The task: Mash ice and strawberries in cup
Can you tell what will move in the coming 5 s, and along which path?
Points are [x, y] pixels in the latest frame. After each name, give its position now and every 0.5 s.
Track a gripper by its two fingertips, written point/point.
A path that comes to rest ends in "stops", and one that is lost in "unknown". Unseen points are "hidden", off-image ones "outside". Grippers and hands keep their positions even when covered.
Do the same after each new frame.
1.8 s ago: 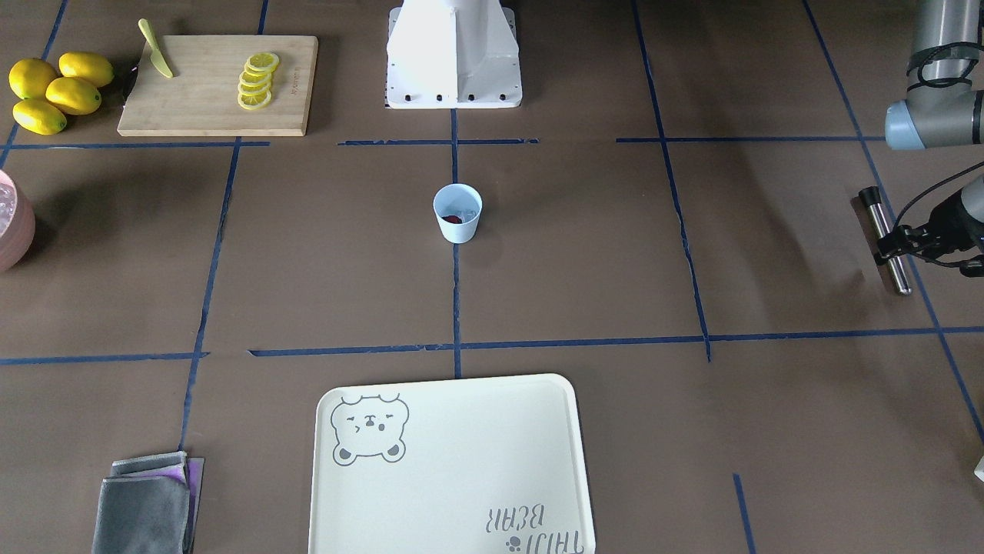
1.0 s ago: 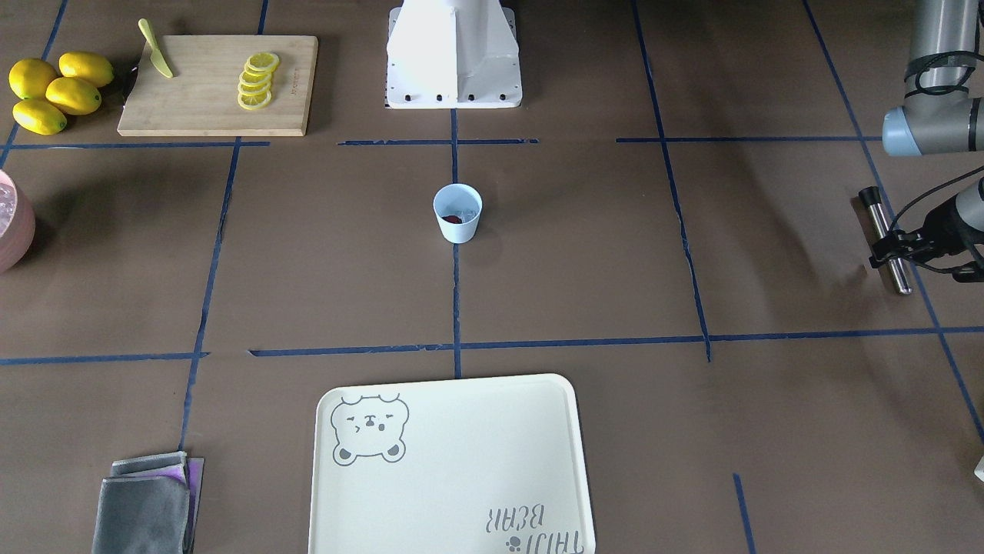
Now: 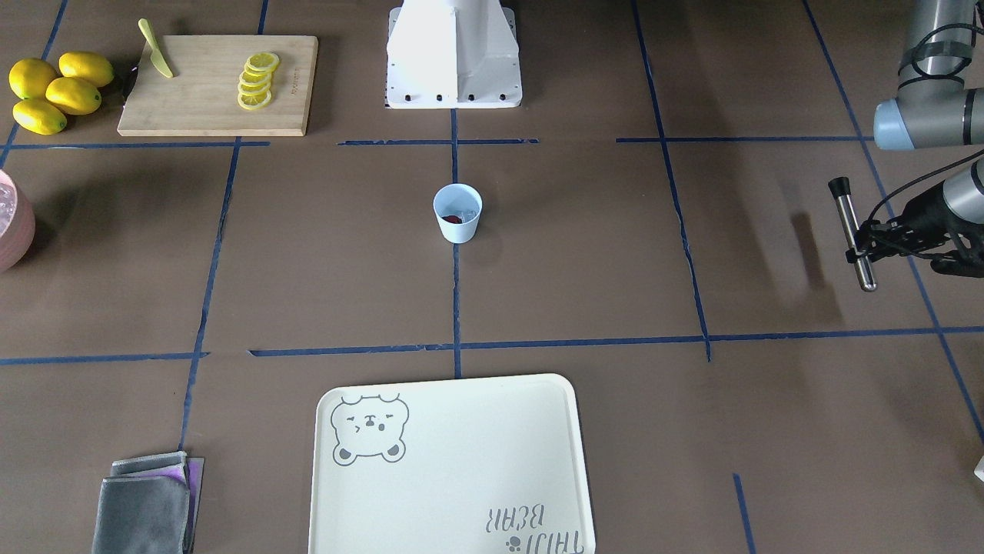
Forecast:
steel muddler with black tip: [852, 234] [720, 207] [588, 179] [507, 167] [482, 173] [457, 178] [442, 183] [442, 187] [443, 187] [444, 185] [438, 177]
robot's left gripper: [862, 261]/[848, 259] [768, 250]/[753, 241] [589, 194]/[574, 178] [481, 171]/[467, 155] [450, 158]/[434, 144] [437, 170]/[422, 157] [432, 176]/[419, 163] [432, 181]/[419, 169] [435, 187]/[423, 175] [434, 185]/[422, 173] [416, 165]/[404, 152]

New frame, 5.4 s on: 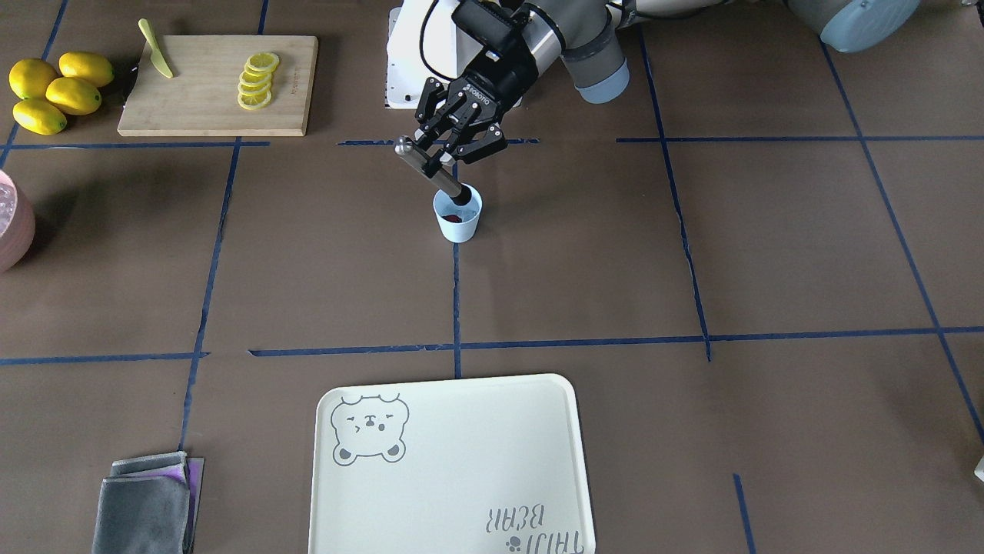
steel muddler with black tip: [434, 172] [519, 226] [605, 278] [728, 264] [852, 249] [884, 243] [890, 239] [894, 236] [889, 238] stops
robot's left gripper: [423, 172]/[410, 160] [482, 229]/[466, 219] [610, 295]/[593, 288] [782, 315]/[762, 309] [880, 281]/[860, 279] [905, 263]/[888, 265] [911, 257]/[895, 260] [911, 262]/[894, 264] [907, 265]/[891, 267] [897, 265]/[881, 266] [896, 264]/[879, 265]

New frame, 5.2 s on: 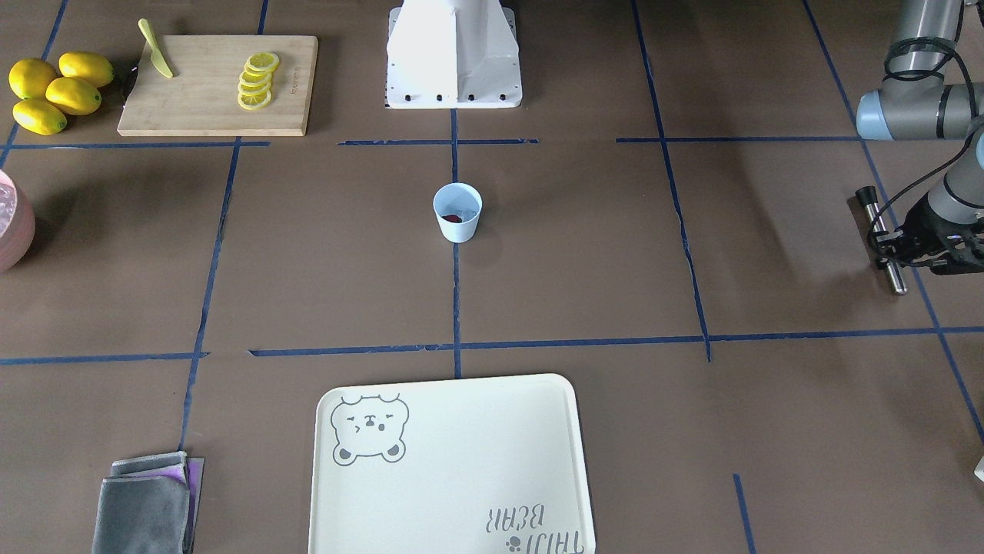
robot's left gripper: [904, 263]/[874, 265] [913, 258]/[861, 260] [915, 242]/[867, 240] outside/[959, 203] outside outside outside outside outside stops

